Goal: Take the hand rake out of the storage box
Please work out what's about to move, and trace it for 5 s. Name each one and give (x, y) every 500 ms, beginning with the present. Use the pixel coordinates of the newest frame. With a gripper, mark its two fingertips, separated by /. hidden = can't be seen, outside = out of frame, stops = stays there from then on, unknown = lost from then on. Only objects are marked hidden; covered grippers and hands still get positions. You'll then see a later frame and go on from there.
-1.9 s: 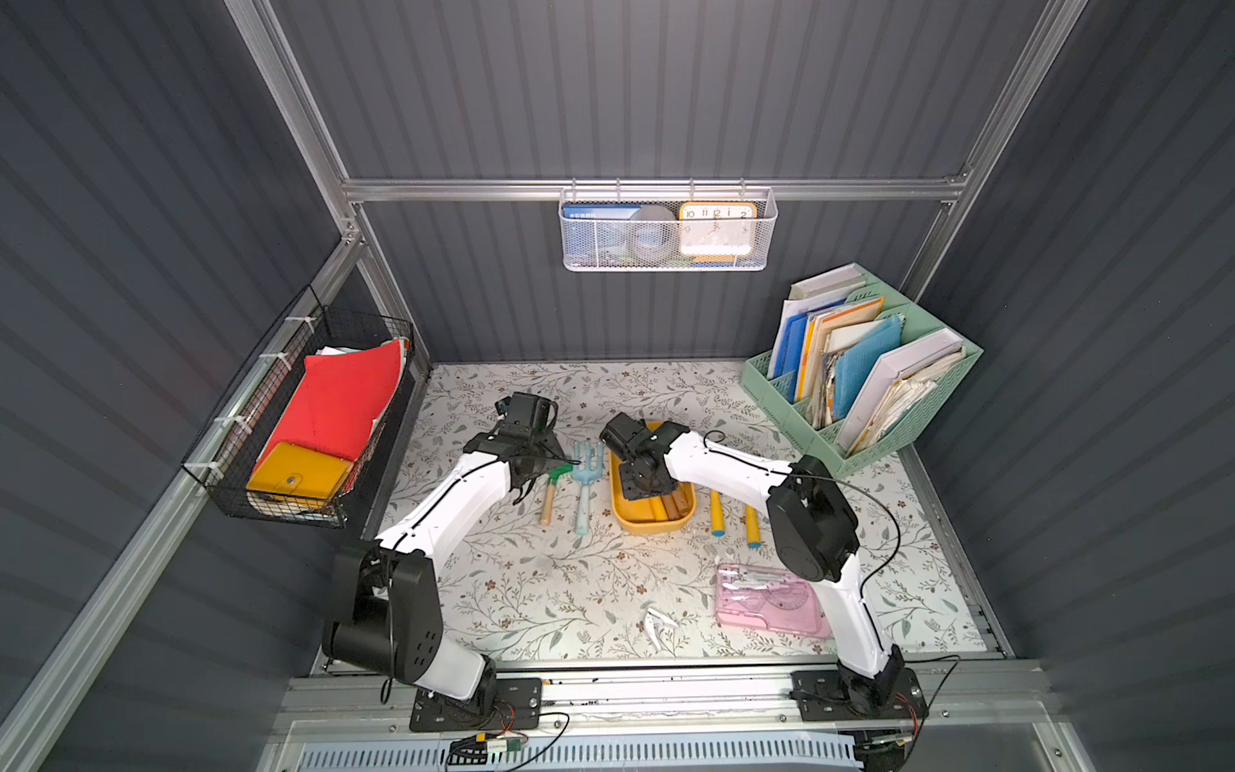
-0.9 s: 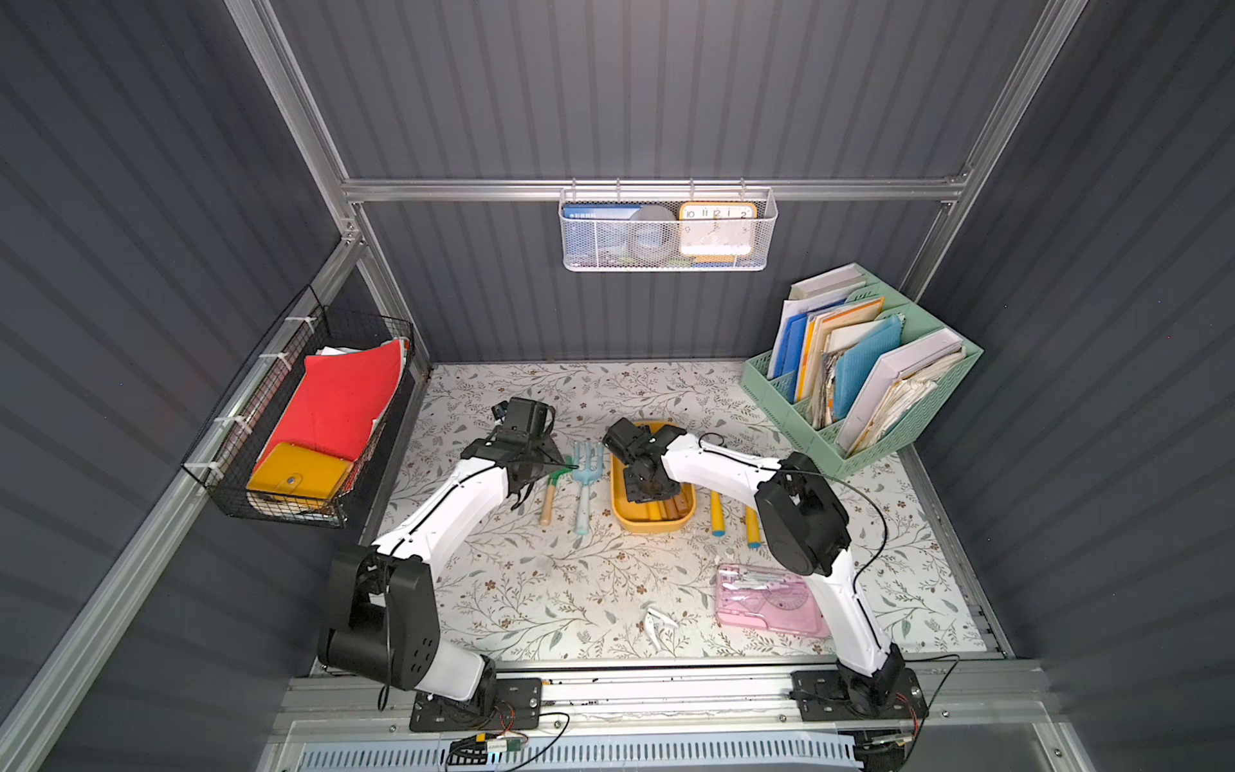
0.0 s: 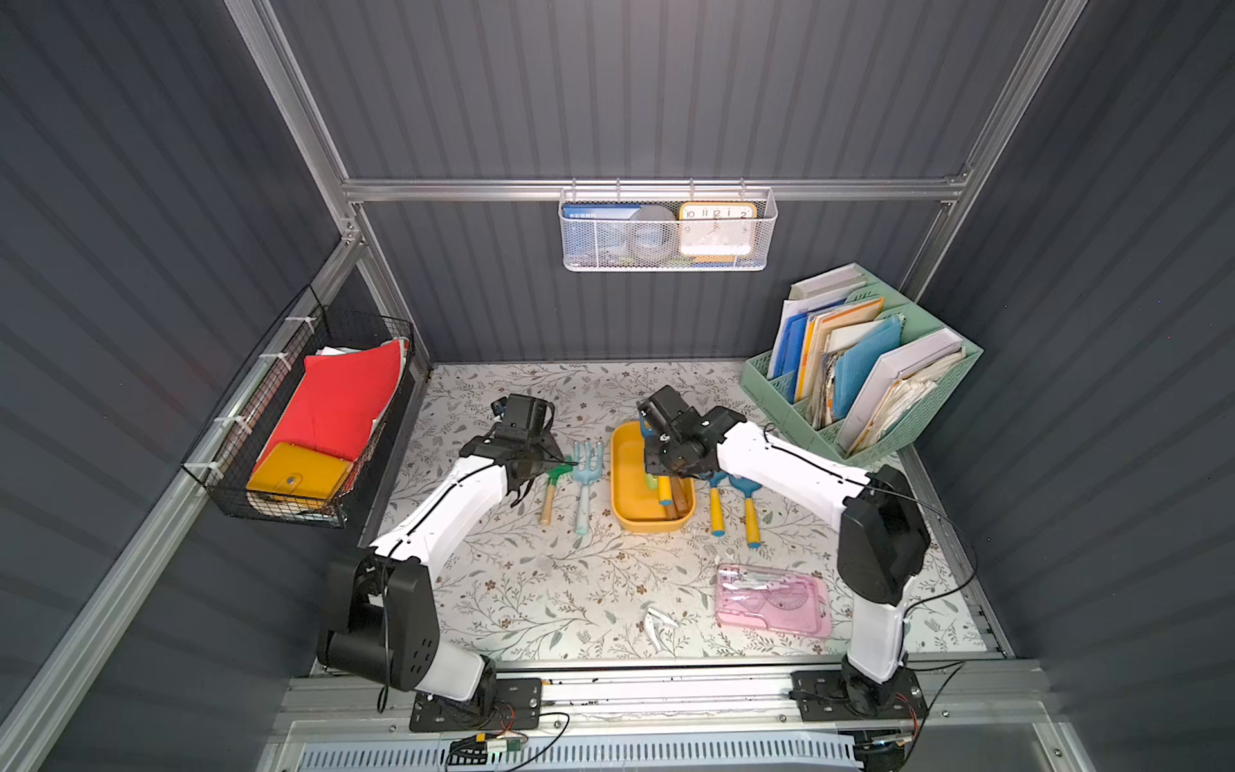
blue hand rake with yellow handle: (658, 465) (741, 464) (775, 479) (782, 488) stops
robot's left gripper: (525, 464)/(551, 450) (529, 460)/(554, 447) (532, 454)/(557, 441) (534, 453)/(559, 440) (536, 452)/(559, 439) (537, 452)/(561, 439) (538, 452)/(562, 440) (539, 455)/(563, 443) (539, 455)/(563, 443) (554, 437)/(581, 428) (626, 461)/(652, 455)
robot's right gripper: (656, 461)/(665, 461) (750, 469)/(759, 470) (773, 488)/(782, 490) (781, 495)/(790, 497) (780, 507)/(789, 508) (781, 504)/(790, 506) (779, 503)/(788, 504) (778, 506)/(787, 507) (777, 506)/(790, 507) (783, 476)/(800, 477) (763, 473)/(783, 475)

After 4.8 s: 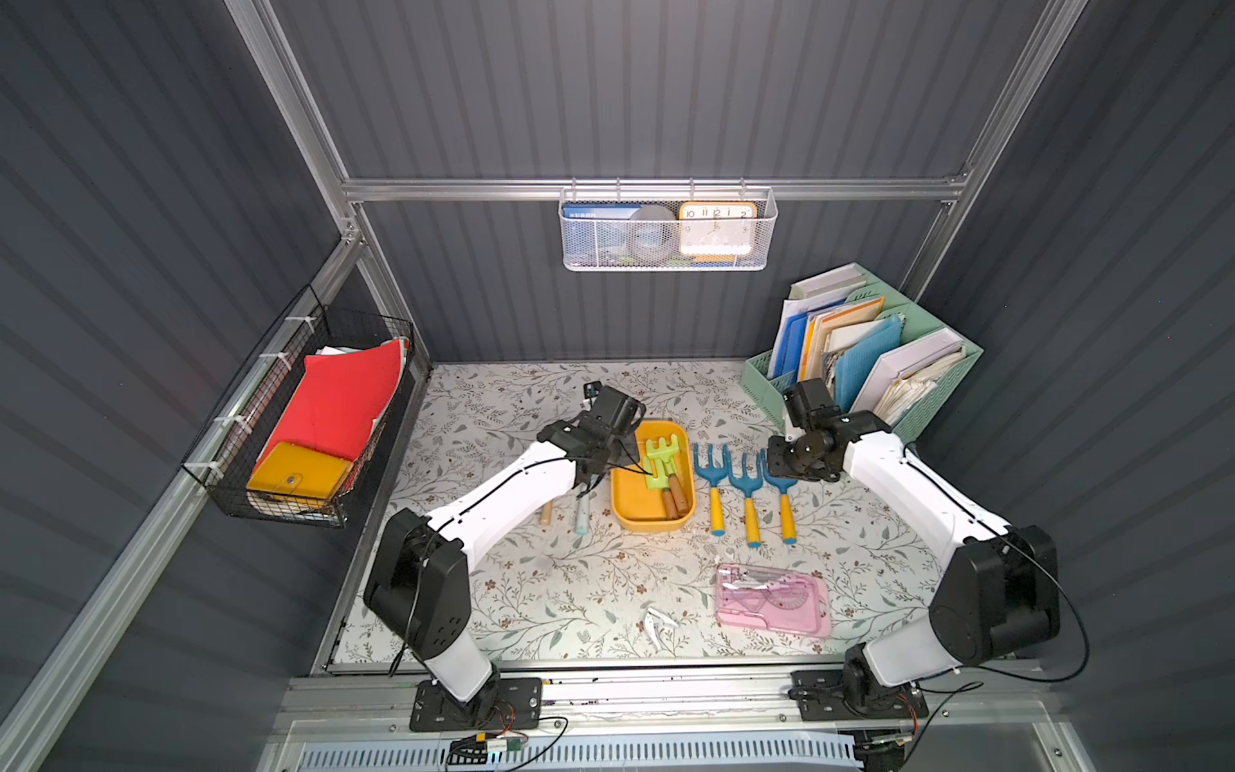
lime hand rake with wooden handle: (671, 475) (671, 475) (671, 475) (671, 475) (670, 475) (668, 475) (660, 462) (619, 446) (562, 443) (523, 456) (516, 469)
robot's left gripper: (601, 449)/(628, 443) (659, 470)/(681, 465) (663, 478)/(681, 474) (666, 483)/(679, 479) (661, 480)/(676, 477) (661, 479)/(673, 477) (656, 471)/(666, 469) (621, 426)/(631, 424) (542, 436)/(553, 436) (509, 457)/(520, 457) (506, 469)/(517, 469)
robot's right gripper: (769, 466)/(788, 467) (765, 479)/(785, 483) (763, 481)/(783, 485) (754, 485)/(774, 488) (750, 486)/(770, 490) (747, 487)/(767, 490) (746, 487)/(766, 490) (739, 486)/(759, 488) (719, 487)/(739, 487) (698, 489)/(717, 489) (694, 489)/(713, 488)

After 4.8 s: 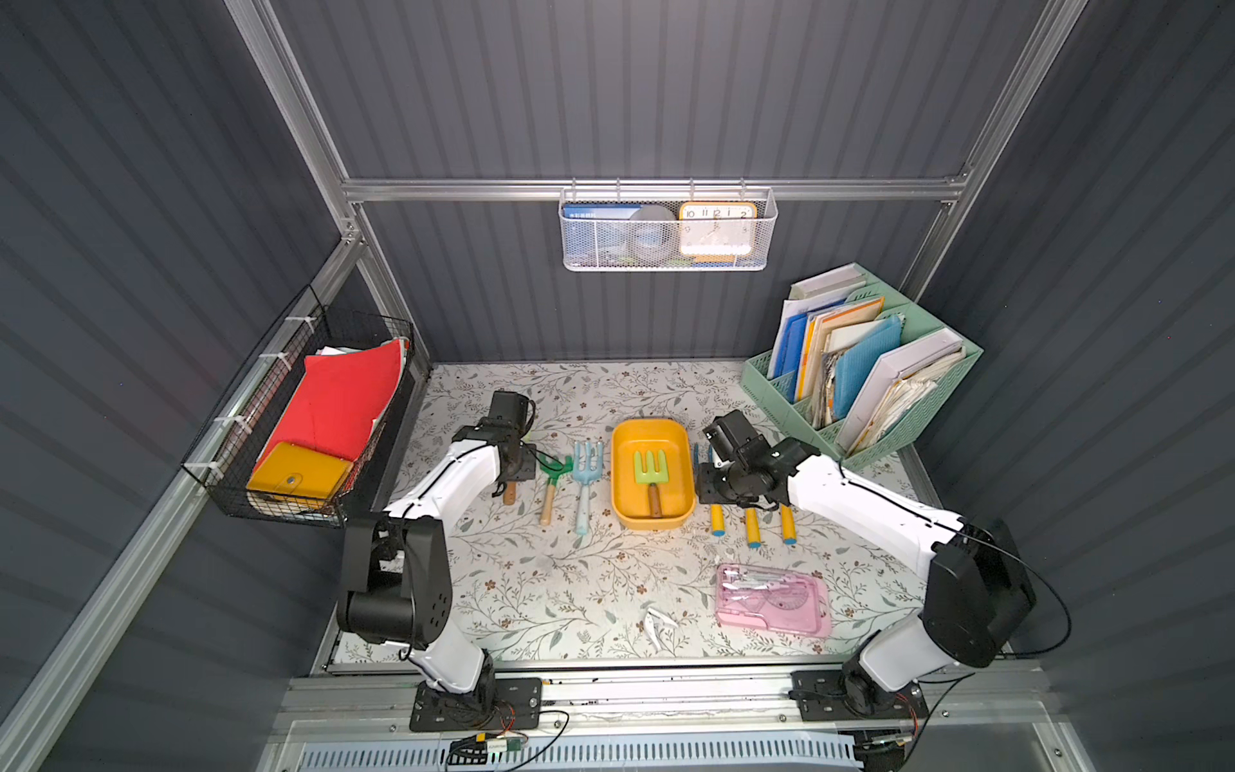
lime hand rake with wooden handle: (515, 465) (517, 475) (519, 492) stops
robot's left gripper: (506, 467)/(517, 467) (508, 478)/(519, 478) (513, 497)/(524, 497) (513, 501)/(527, 500) (505, 505)/(523, 505) (503, 504)/(521, 504) (501, 459)/(525, 455) (593, 456)/(619, 451) (649, 472)/(674, 468) (662, 484)/(687, 479) (658, 492)/(678, 488)
robot's right gripper: (696, 489)/(715, 489) (691, 491)/(710, 490) (689, 490)/(707, 489) (688, 489)/(707, 488) (680, 488)/(699, 486) (679, 488)/(698, 487) (683, 483)/(704, 482) (706, 463)/(736, 464) (736, 466)/(768, 469) (751, 468)/(783, 472) (747, 470)/(780, 474)

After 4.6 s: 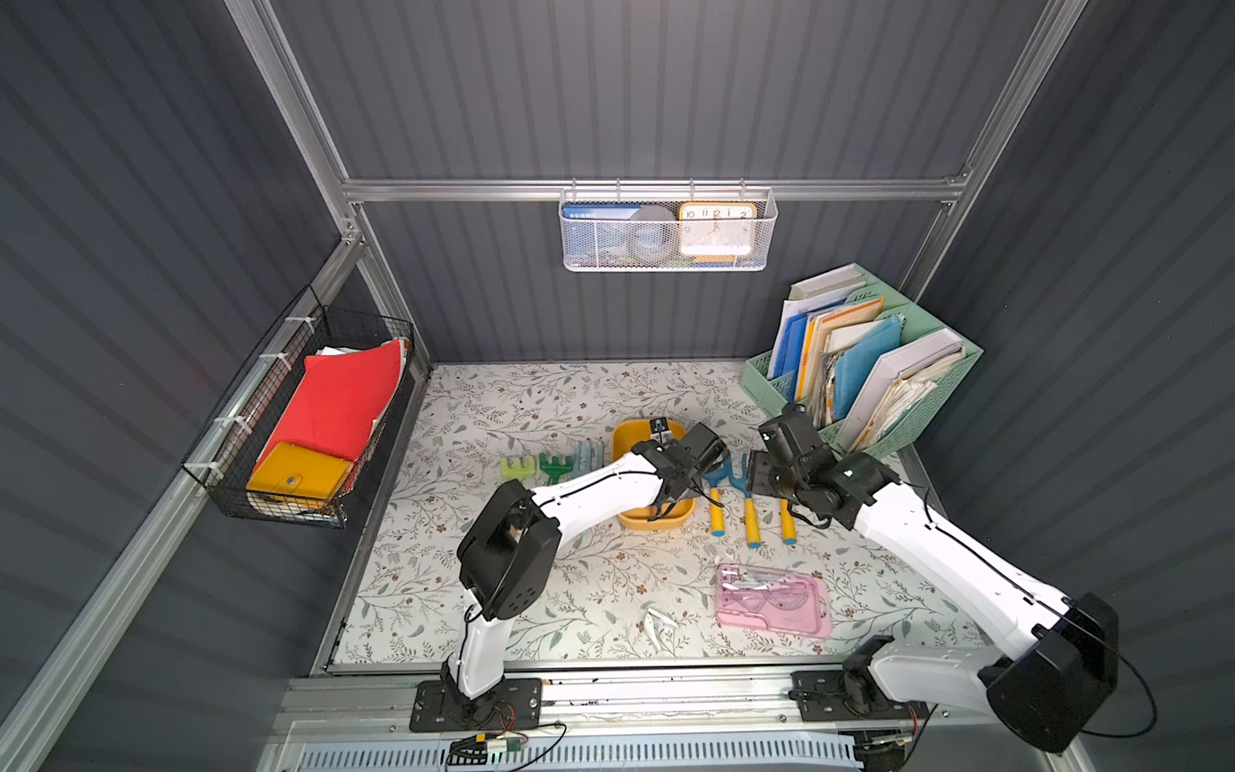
lime hand rake with wooden handle: (652, 484) (652, 484) (652, 484) (652, 484) (652, 484) (655, 477) (636, 450) (560, 433) (501, 456) (484, 476) (483, 485)
robot's left gripper: (661, 484)/(685, 479) (656, 493)/(675, 489) (649, 492)/(664, 490) (650, 493)/(661, 492) (649, 493)/(664, 492) (652, 490)/(662, 490) (638, 454)/(648, 454) (550, 447)/(561, 446) (492, 461)/(503, 460) (469, 483)/(480, 482) (476, 493)/(487, 493)
robot's right gripper: (750, 468)/(783, 472) (746, 471)/(778, 475) (744, 472)/(776, 476) (742, 474)/(774, 477) (741, 474)/(773, 477) (740, 474)/(772, 477) (740, 474)/(772, 477) (732, 477)/(763, 480) (718, 480)/(747, 482) (699, 481)/(728, 482) (690, 481)/(717, 481)

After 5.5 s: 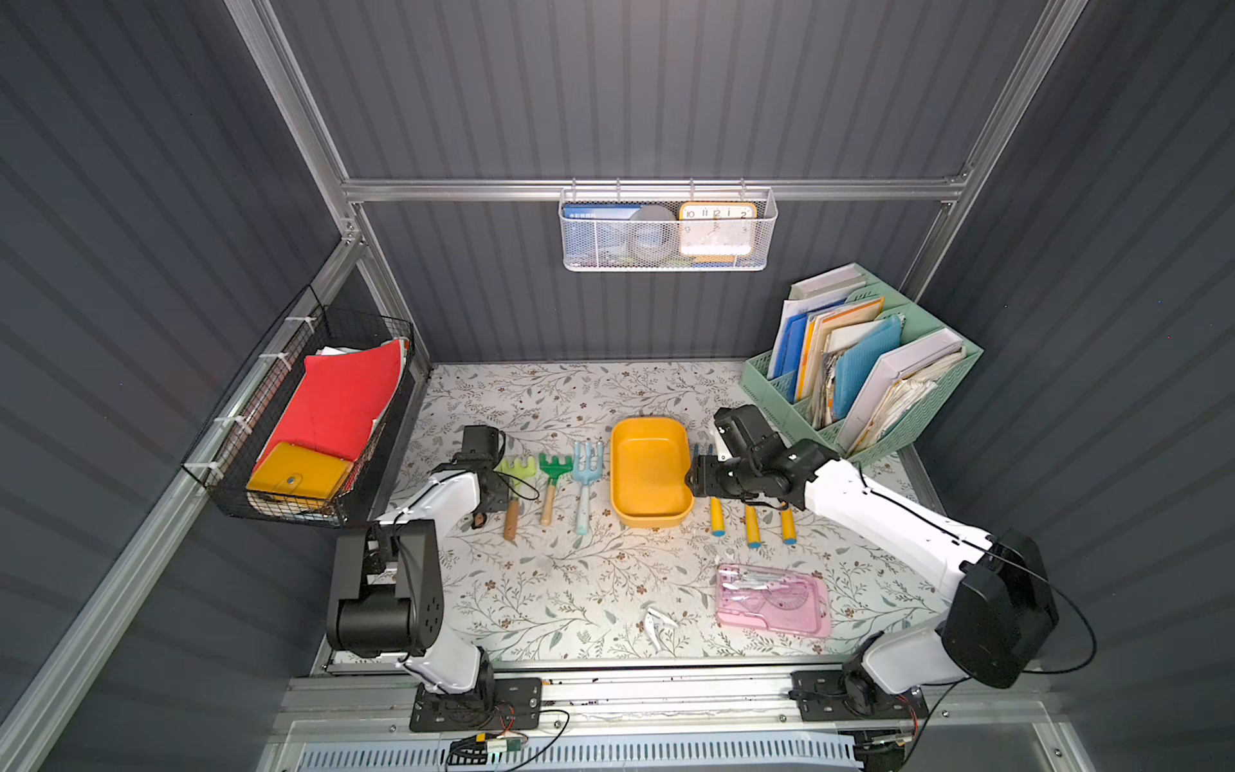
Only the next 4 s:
robot's left gripper: (476, 499)/(487, 499) (476, 506)/(487, 506) (475, 504)/(485, 504) (465, 500)/(484, 500) (461, 493)/(483, 492) (485, 437)/(527, 433) (491, 421)/(538, 413) (480, 440)/(525, 431) (469, 448)/(514, 440)
robot's right gripper: (686, 480)/(714, 480) (686, 480)/(713, 481) (685, 482)/(713, 483) (684, 483)/(712, 483) (684, 480)/(712, 480) (698, 463)/(744, 463) (777, 447)/(825, 455) (809, 457)/(858, 467) (808, 456)/(854, 467)

